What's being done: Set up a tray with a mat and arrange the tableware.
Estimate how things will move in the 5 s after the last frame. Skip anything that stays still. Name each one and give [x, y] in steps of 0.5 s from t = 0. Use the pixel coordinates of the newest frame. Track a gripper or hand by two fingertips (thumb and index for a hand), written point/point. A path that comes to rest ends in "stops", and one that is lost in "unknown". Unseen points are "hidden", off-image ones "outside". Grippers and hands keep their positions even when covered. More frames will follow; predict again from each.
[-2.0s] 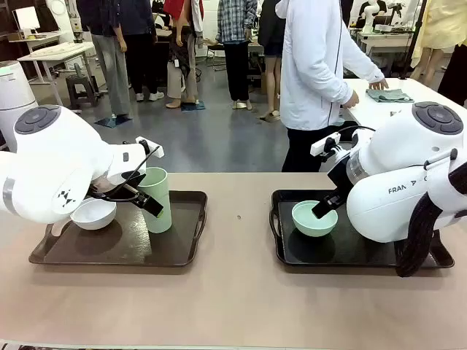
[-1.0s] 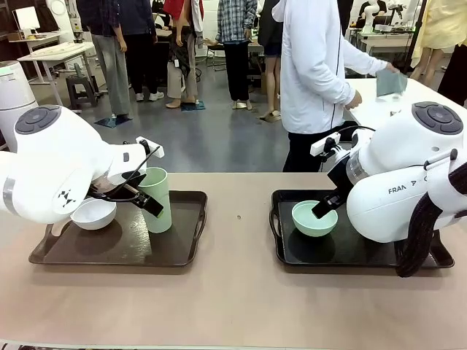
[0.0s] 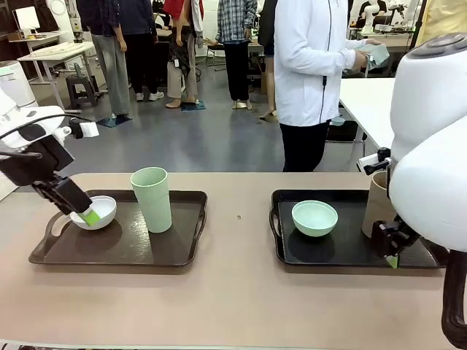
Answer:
green cloth mat: [374, 56] [329, 56] [271, 58] [233, 65] [203, 83] [181, 98] [152, 112] [128, 123] [126, 124] [122, 122] [128, 122]
hand on the left: [367, 54]/[366, 61] [318, 52]/[313, 59] [265, 50]/[260, 56] [234, 55]/[229, 59] [202, 71]/[196, 74] [176, 85]/[169, 87] [148, 98]/[139, 103] [124, 109]/[115, 117] [120, 108]/[111, 116] [111, 107]/[100, 113] [111, 102]/[97, 106]
hand on the right: [370, 42]/[380, 44] [341, 42]/[341, 55] [279, 44]/[278, 53] [241, 56]/[239, 64] [216, 75]/[215, 83] [197, 88]/[199, 96] [163, 99]/[166, 107] [133, 108]/[136, 115] [133, 107]/[136, 114] [141, 107]/[146, 114] [158, 109]/[163, 117]
robot's left gripper: [94, 222]/[73, 212] [104, 208]/[84, 201] [48, 177]/[58, 191] [54, 174]/[68, 191] [57, 167]/[80, 189] stops
robot's right gripper: [441, 245]/[391, 262] [435, 235]/[393, 248] outside outside outside outside outside stops

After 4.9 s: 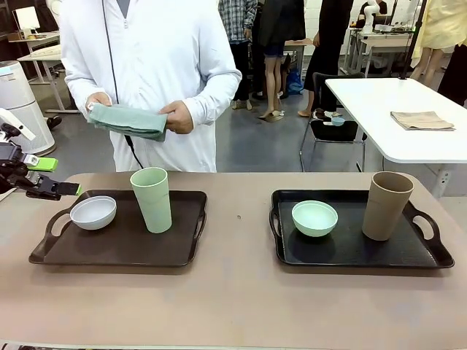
green cloth mat: [128, 122] [131, 120] [134, 119] [139, 112] [125, 113] [117, 109] [123, 107] [129, 105] [135, 114] [140, 124] [137, 113]
hand on the left: [108, 104]/[93, 108] [122, 92]/[111, 97] [136, 80]/[128, 87] [129, 74]/[130, 87] [93, 71]/[88, 79] [50, 58]/[41, 58] [82, 52]/[81, 53] [115, 46]/[121, 48] [122, 44]/[126, 52] [130, 40]/[124, 57] [129, 48]/[128, 60]
hand on the right: [160, 112]/[165, 120] [149, 99]/[153, 108] [137, 86]/[141, 97] [139, 78]/[139, 87] [166, 89]/[164, 100] [182, 114]/[180, 122] [159, 85]/[156, 91] [135, 55]/[132, 60] [130, 51]/[127, 54] [131, 51]/[128, 55] [134, 53]/[135, 60]
robot's left gripper: [57, 168]/[79, 189] [57, 168]/[79, 189] [58, 168]/[79, 189] [67, 152]/[52, 159] [62, 160]/[36, 157] [66, 161]/[41, 161] [95, 185]/[65, 188] [98, 183]/[68, 186] [100, 188]/[70, 192] [99, 193]/[71, 195] [99, 201]/[71, 201]
robot's right gripper: outside outside outside [340, 123]/[317, 102] [290, 145]/[264, 162] [283, 132]/[254, 145] [178, 143]/[159, 165] [186, 137]/[169, 159] [161, 139]/[150, 160] [186, 172]/[185, 191] [183, 187]/[182, 204]

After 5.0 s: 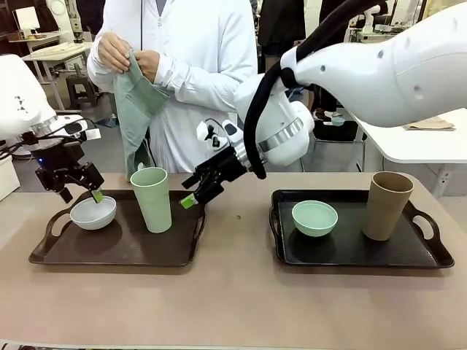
white bowl: [93, 213] [93, 213] [93, 213] [93, 213] [93, 213] [94, 213] [96, 213] [86, 178] [81, 171] stops
tall light green cup: [153, 199] [153, 199] [153, 199] [151, 198] [150, 198] [150, 197] [153, 191] [135, 143] [140, 138] stops
green cloth mat: [137, 113] [143, 121] [134, 113] [123, 105] [122, 102] [135, 108] [144, 109] [130, 84] [117, 177] [118, 220] [121, 231]
hand on the left: [129, 48]/[128, 60] [121, 54]/[122, 63] [83, 51]/[86, 58] [53, 39]/[60, 50] [63, 29]/[70, 39] [119, 31]/[124, 37] [121, 75]/[130, 85] [55, 41]/[61, 50] [31, 166]/[28, 182] [22, 238]/[24, 249] [23, 219]/[19, 233]
hand on the right: [134, 53]/[135, 60] [134, 58]/[131, 66] [148, 64]/[150, 71] [166, 63]/[169, 71] [165, 56]/[166, 64] [143, 41]/[139, 50] [148, 36]/[146, 42] [179, 26]/[178, 35] [185, 177]/[185, 188] [184, 240]/[181, 252] [197, 220]/[192, 228]
robot's left gripper: [99, 201]/[71, 201] [86, 207]/[57, 204] [79, 210]/[48, 207] [83, 212]/[53, 210] [83, 216]/[76, 215] [84, 213]/[77, 213] [80, 212]/[79, 211] [70, 177]/[69, 177] [64, 169]/[62, 169] stops
robot's right gripper: [183, 187]/[182, 204] [178, 195]/[177, 210] [170, 191]/[167, 208] [158, 191]/[155, 209] [148, 202]/[148, 208] [149, 201]/[149, 207] [154, 189]/[153, 205] [137, 143]/[136, 160] [142, 137]/[141, 155] [139, 136]/[138, 153] [139, 136]/[137, 153]

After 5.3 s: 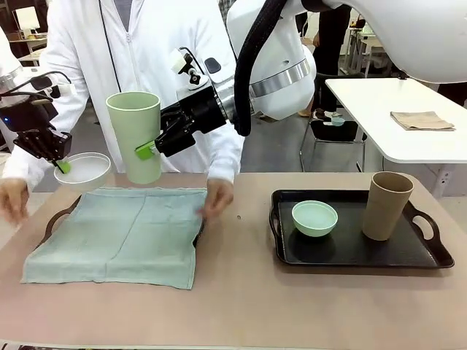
white bowl: [83, 172] [83, 172] [83, 172] [83, 172] [87, 187] [95, 203] [101, 212] [103, 215] [102, 217] [102, 220] [101, 222]
tall light green cup: [137, 136] [137, 136] [137, 136] [137, 136] [150, 148] [163, 165] [168, 184] [162, 196] [161, 196] [163, 199] [163, 201]
hand on the left: [23, 208]/[16, 223] outside outside outside outside outside outside outside [291, 157]/[287, 166] outside outside
hand on the right: [204, 208]/[199, 214] [211, 190]/[209, 197] [217, 172]/[218, 179] [223, 162]/[227, 168] outside outside outside outside outside outside outside
robot's left gripper: [66, 170]/[65, 170] [66, 170]/[65, 170] [66, 170]/[65, 170] [66, 170]/[65, 170] [66, 172]/[65, 171] [83, 208]/[82, 208] [87, 212]/[86, 212] [88, 212]/[87, 212] [89, 216]/[88, 216] [92, 216]/[83, 215] [97, 215]/[76, 213]
robot's right gripper: [139, 136]/[137, 153] [139, 136]/[137, 153] [139, 136]/[137, 153] [139, 136]/[137, 153] [139, 136]/[138, 154] [168, 172]/[171, 189] [170, 182]/[172, 198] [160, 195]/[161, 210] [161, 195]/[162, 210] [165, 197]/[167, 214] [165, 195]/[168, 213]

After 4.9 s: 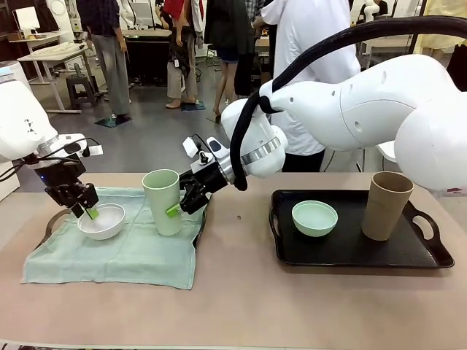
beige cloth mat: hidden hidden [422, 121] [423, 105] [414, 78] [394, 73] hidden [328, 95] [321, 97] [344, 111] [356, 118]
hand on the left: outside outside [425, 130]/[433, 131] [438, 106]/[448, 111] [425, 79]/[430, 89] [385, 80]/[388, 89] [343, 83]/[346, 88] [309, 91]/[312, 86] [295, 94]/[299, 87] [313, 108]/[316, 100] [324, 114]/[328, 107]
hand on the right: outside outside outside outside [402, 59]/[408, 62] [397, 52]/[403, 54] outside [350, 77]/[353, 84] [339, 77]/[347, 84] [362, 90]/[373, 99] [376, 97]/[387, 106]
robot's left gripper: [97, 215]/[76, 213] [93, 212]/[70, 210] [75, 199]/[51, 198] [67, 181]/[43, 176] [66, 186]/[42, 183] [66, 186]/[43, 182] [63, 178]/[39, 172] [62, 175]/[37, 168] [71, 138]/[57, 148] [63, 124]/[57, 139] [18, 110]/[21, 136]
robot's right gripper: [165, 196]/[167, 214] [180, 191]/[183, 206] [200, 182]/[200, 194] [232, 169]/[214, 172] [232, 168]/[217, 173] [231, 167]/[216, 173] [303, 160]/[278, 165] [371, 168]/[335, 173] [384, 158]/[361, 140] [398, 148]/[386, 120] outside

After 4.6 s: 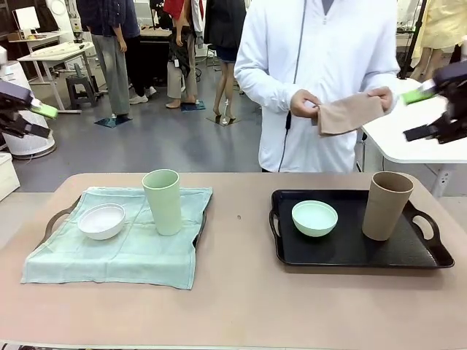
beige cloth mat: [350, 114] [358, 119] [366, 123] [367, 126] [337, 120] [320, 120] [314, 122] [320, 120] [324, 119] [324, 123] [320, 118]
hand on the left: [317, 111]/[321, 104] [326, 115]/[329, 107] [334, 119]/[337, 111] [341, 117]/[343, 110] [340, 94]/[343, 87] [332, 90]/[334, 82] [322, 97]/[323, 88] [325, 96]/[323, 88] [328, 95]/[329, 84] [330, 96]/[336, 82] [309, 82]/[313, 80]
hand on the right: [369, 93]/[379, 102] [378, 98]/[389, 107] [387, 102]/[398, 111] [390, 102]/[398, 113] [364, 89]/[364, 106] [341, 84]/[341, 100] [326, 85]/[329, 95] [337, 86]/[335, 97] [342, 82]/[338, 96] [343, 80]/[338, 93] [359, 91]/[352, 99]
robot's left gripper: [57, 118]/[52, 135] [25, 109]/[27, 134] [36, 107]/[36, 131] [34, 107]/[35, 131] [34, 107]/[35, 131] [34, 107]/[35, 131] [36, 107]/[35, 131] [83, 88]/[71, 109] [153, 99]/[125, 112] [152, 97]/[123, 110] [212, 117]/[182, 131]
robot's right gripper: [404, 139]/[400, 105] [463, 123]/outside [440, 124]/[456, 78] [442, 123]/[459, 77] [442, 123]/[459, 77] [442, 123]/[459, 77] [442, 124]/[459, 78] [463, 141]/outside [452, 164]/outside [450, 162]/outside [431, 151]/[443, 163]

